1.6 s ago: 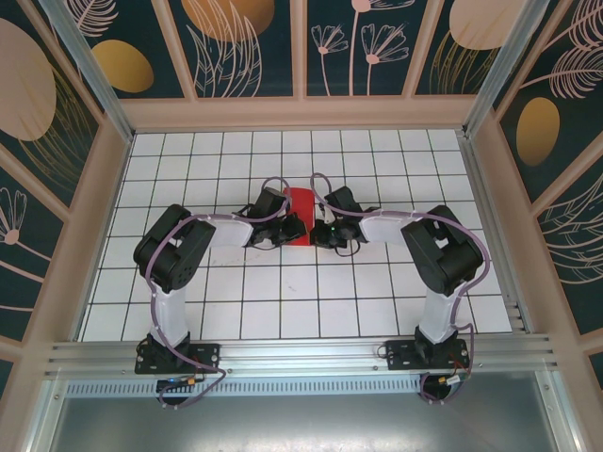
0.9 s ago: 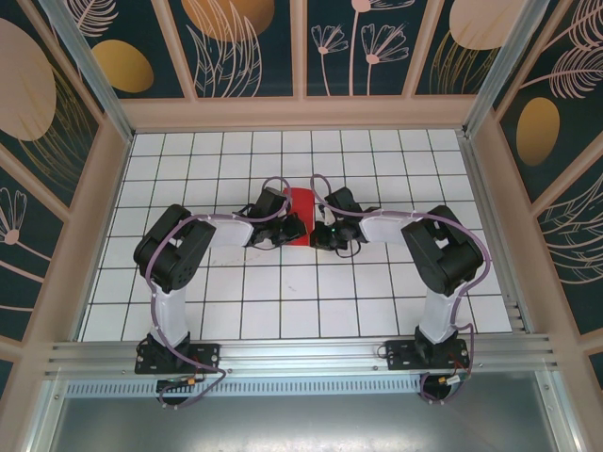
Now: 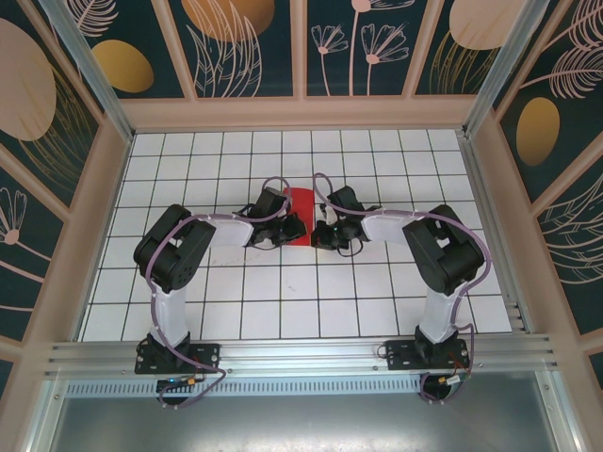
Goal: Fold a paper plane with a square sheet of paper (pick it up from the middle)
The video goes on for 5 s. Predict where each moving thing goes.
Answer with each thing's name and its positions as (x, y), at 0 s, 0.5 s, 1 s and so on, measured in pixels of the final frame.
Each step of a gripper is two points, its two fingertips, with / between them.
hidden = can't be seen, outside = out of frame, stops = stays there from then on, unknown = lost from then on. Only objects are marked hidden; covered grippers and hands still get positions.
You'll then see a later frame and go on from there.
red folded paper: (298, 217) (298, 216) (298, 216) (297, 215) (297, 214) (297, 215) (298, 219) (299, 224) (301, 232) (305, 244) (305, 244)
robot's left gripper: (303, 233)/(304, 232) (303, 233)/(304, 232) (302, 233)/(304, 232) (291, 224)/(294, 223) (285, 215)/(288, 214) (257, 197)/(263, 195) (215, 208)/(243, 195) (209, 225)/(237, 212) (218, 232)/(245, 219) (240, 233)/(261, 224) (260, 237)/(277, 231)
robot's right gripper: (312, 244)/(313, 244) (312, 238)/(312, 238) (310, 243)/(311, 243) (310, 243)/(311, 243) (309, 242)/(310, 242) (309, 241)/(314, 242) (291, 207)/(306, 208) (290, 222)/(306, 223) (289, 251)/(307, 251) (300, 229)/(317, 230) (307, 242)/(321, 245)

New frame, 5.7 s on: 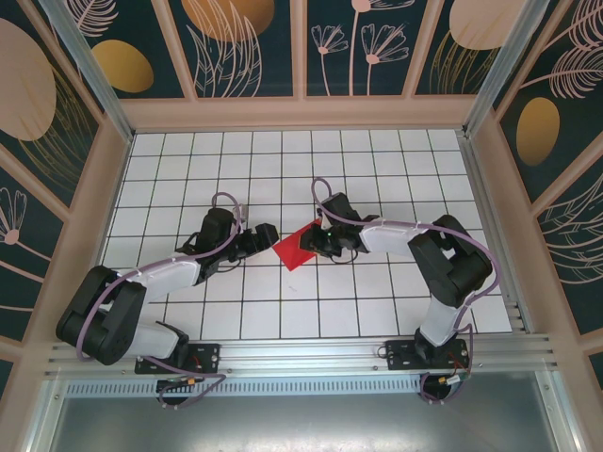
red folded paper: (304, 244) (302, 236) (296, 223) (291, 222) (287, 222) (285, 221) (275, 208) (257, 193) (248, 199) (253, 209) (268, 222)
robot's left gripper: (260, 242)/(278, 234) (261, 250)/(279, 238) (269, 247)/(279, 232) (274, 242)/(281, 231) (276, 233)/(280, 227) (278, 232)/(280, 230) (276, 233)/(276, 232) (241, 189)/(242, 189) (230, 210)/(231, 210) (271, 237)/(274, 238) (273, 228)/(300, 237)
robot's right gripper: (302, 246)/(309, 249) (298, 237)/(300, 237) (293, 222)/(294, 223) (289, 216)/(291, 217) (288, 219)/(289, 221) (287, 221)/(289, 222) (294, 216)/(307, 225) (325, 192)/(348, 204) (334, 195)/(361, 209) (353, 198)/(379, 214) (345, 202)/(369, 218)

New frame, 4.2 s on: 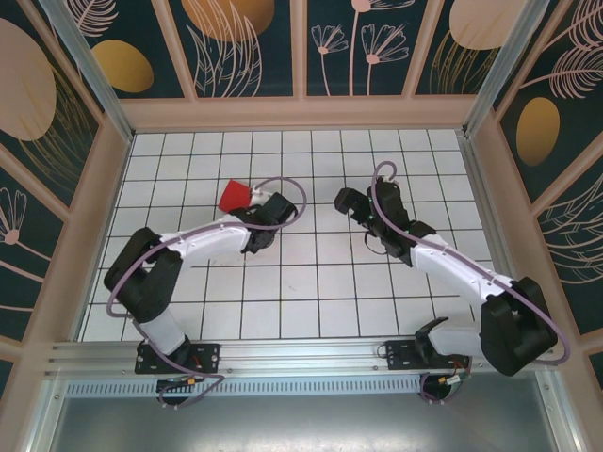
red folded paper: (244, 202) (259, 214) (274, 227) (276, 227) (283, 231) (289, 234) (289, 234) (290, 243) (291, 250) (293, 246) (292, 243)
robot's left gripper: (245, 219)/(246, 220) (275, 239)/(285, 244) (267, 226)/(294, 231) (261, 222)/(271, 220) (270, 229)/(277, 229) (276, 235)/(284, 237) (262, 230)/(274, 228) (265, 231)/(276, 228) (271, 238)/(279, 235) (279, 227)/(287, 226) (278, 229)/(289, 226)
robot's right gripper: (343, 197)/(369, 211) (354, 198)/(379, 215) (336, 211)/(358, 226) (304, 219)/(321, 226) (314, 219)/(331, 227) (325, 218)/(340, 227) (298, 230)/(307, 232) (299, 245)/(308, 248) (294, 255)/(302, 259) (299, 242)/(312, 251) (304, 235)/(329, 248)

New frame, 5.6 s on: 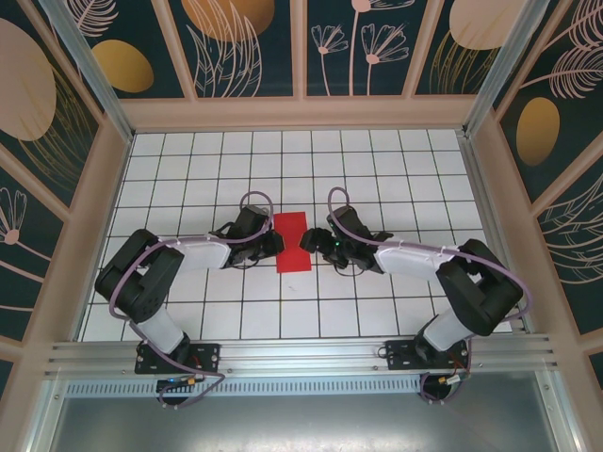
robot's left gripper: (277, 246)/(281, 245) (276, 246)/(279, 245) (276, 245)/(280, 244) (276, 245)/(280, 244) (276, 245)/(280, 244) (276, 243)/(283, 241) (280, 228)/(284, 226) (278, 234)/(281, 234) (278, 233)/(283, 231) (277, 218)/(281, 217) (276, 224)/(279, 224)
robot's right gripper: (304, 244)/(324, 254) (300, 253)/(315, 261) (298, 259)/(313, 267) (300, 262)/(310, 267) (300, 254)/(308, 259) (307, 260)/(308, 261) (314, 266)/(314, 266) (305, 256)/(306, 257) (293, 244)/(293, 244) stops

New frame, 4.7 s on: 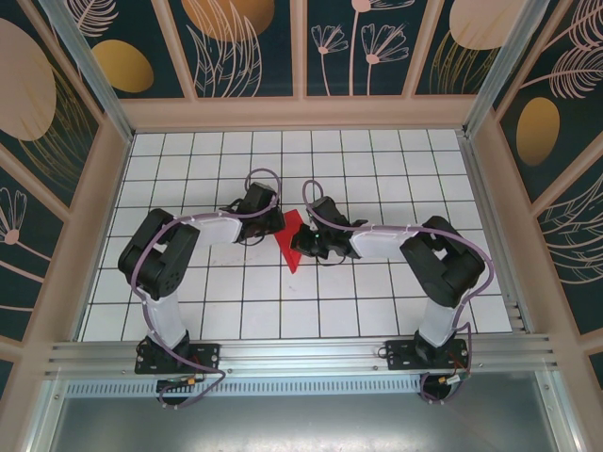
robot's left gripper: (277, 222)/(280, 221) (276, 224)/(279, 224) (276, 224)/(280, 224) (277, 224)/(280, 224) (277, 224)/(280, 224) (277, 225)/(280, 224) (277, 225)/(281, 224) (277, 224)/(281, 224) (277, 224)/(281, 223) (269, 208)/(273, 206) (269, 224)/(273, 222)

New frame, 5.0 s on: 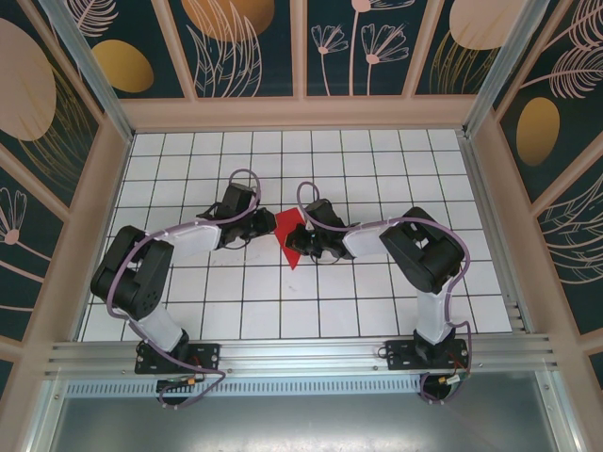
robot's left gripper: (270, 224)/(274, 223) (279, 234)/(280, 233) (282, 239)/(283, 239) (281, 241)/(282, 240) (280, 241)/(281, 241) (280, 241)/(281, 241) (280, 241)/(281, 240) (280, 241)/(281, 240) (280, 241)/(281, 240) (280, 240)/(280, 240) (280, 235)/(282, 235)

